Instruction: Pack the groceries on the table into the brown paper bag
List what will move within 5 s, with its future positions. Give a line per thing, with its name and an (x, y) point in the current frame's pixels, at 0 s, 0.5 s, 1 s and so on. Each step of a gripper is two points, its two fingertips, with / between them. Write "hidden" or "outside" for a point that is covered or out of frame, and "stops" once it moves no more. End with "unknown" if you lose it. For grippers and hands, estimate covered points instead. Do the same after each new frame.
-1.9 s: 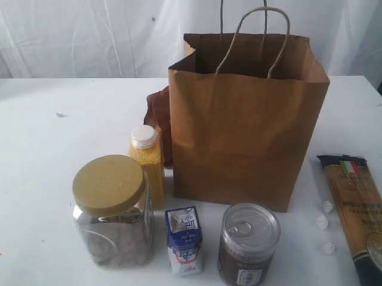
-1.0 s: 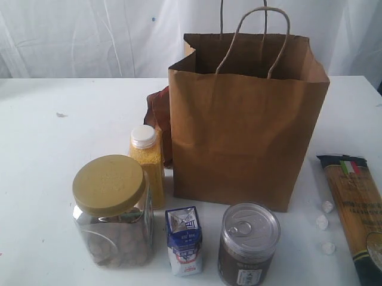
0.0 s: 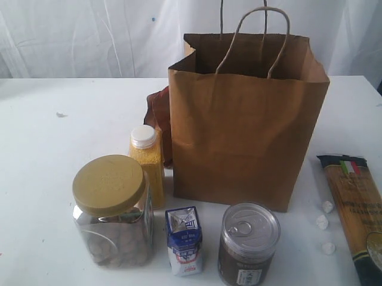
clear nut jar with gold lid: (113, 211) (113, 211) (113, 211) (113, 211) (113, 211) (113, 211) (113, 211) (113, 211) (106, 209) (101, 207) (98, 206)
robot's left gripper: outside outside outside outside (33, 153)/(35, 153) (90, 113)/(91, 116) (152, 167)/(151, 170) (168, 149)/(183, 198) (177, 172)/(191, 223) (173, 161)/(185, 212) (176, 185)/(187, 235)

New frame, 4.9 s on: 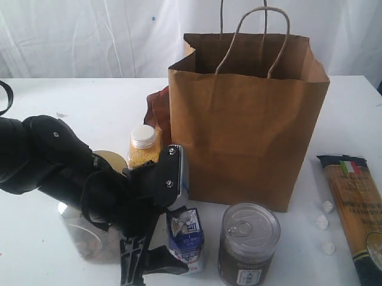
blue and white milk carton: (186, 241) (186, 237) (196, 228) (185, 206) (173, 114) (197, 2) (231, 31) (237, 55) (238, 60) (238, 62) (244, 113)
dark can with pull-tab lid: (248, 245) (248, 245) (250, 245) (254, 245) (258, 244) stops
robot's left gripper: (177, 183)/(187, 234) (174, 180)/(185, 217) (174, 182)/(188, 212) (177, 130)/(196, 160) outside/(141, 34) outside outside outside/(229, 15) outside/(229, 25) outside/(230, 26) outside/(236, 39)

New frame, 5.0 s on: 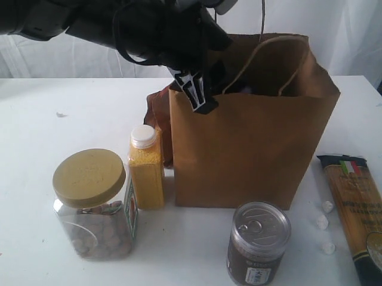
clear nut jar with gold lid: (95, 204) (95, 204) (95, 204) (95, 204) (95, 204) (95, 204) (95, 204) (95, 204) (95, 204) (111, 213) (111, 213)
robot's left gripper: outside/(236, 39) outside/(240, 49) outside/(237, 24) outside outside/(81, 0) outside outside/(11, 139) outside outside (64, 229)/(64, 231) (46, 226)/(53, 258)

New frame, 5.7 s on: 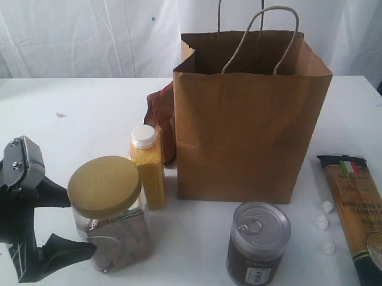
clear nut jar with gold lid: (111, 213) (109, 210) (112, 204) (115, 202) (119, 205) (135, 208) (200, 203) (201, 203) (201, 203) (201, 203) (204, 201)
robot's left gripper: (53, 197)/(81, 241) (59, 191)/(84, 233) (75, 193)/(97, 231) (78, 196)/(98, 231) (79, 198)/(97, 235) (79, 188)/(95, 229) (89, 204)/(90, 206) (111, 180)/(113, 191) (145, 139)/(156, 185) (148, 110)/(182, 166) (183, 98)/(214, 154)

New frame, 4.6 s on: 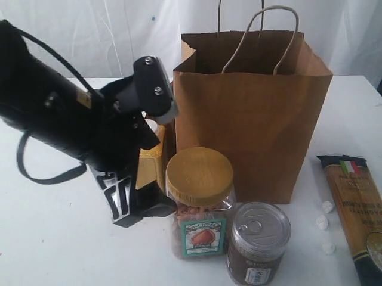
clear nut jar with gold lid: (201, 203) (205, 200) (207, 199) (210, 197) (213, 196) (207, 202) (175, 208) (161, 117) (152, 0) (242, 0) (249, 22)
robot's left gripper: (154, 109)/(187, 166) (185, 102)/(215, 157) (188, 114)/(213, 170) (193, 112)/(219, 167) (203, 108)/(233, 159) (201, 116)/(228, 168) (175, 114)/(201, 172) (116, 13)/(152, 93) outside outside outside

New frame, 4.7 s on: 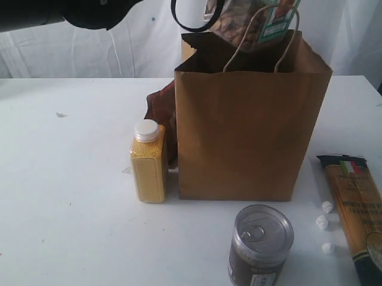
clear nut jar with gold lid: (252, 6) (248, 32) (243, 49) (238, 60) (233, 70) hidden hidden hidden hidden hidden hidden
brown paper bag: (247, 115) (246, 115) (244, 115) (240, 115) (236, 114) (237, 115) (242, 116) (247, 117) stops
robot's left gripper: outside outside outside outside outside outside/(270, 7) outside outside outside (46, 110)/(101, 157) (72, 186)/(122, 227)

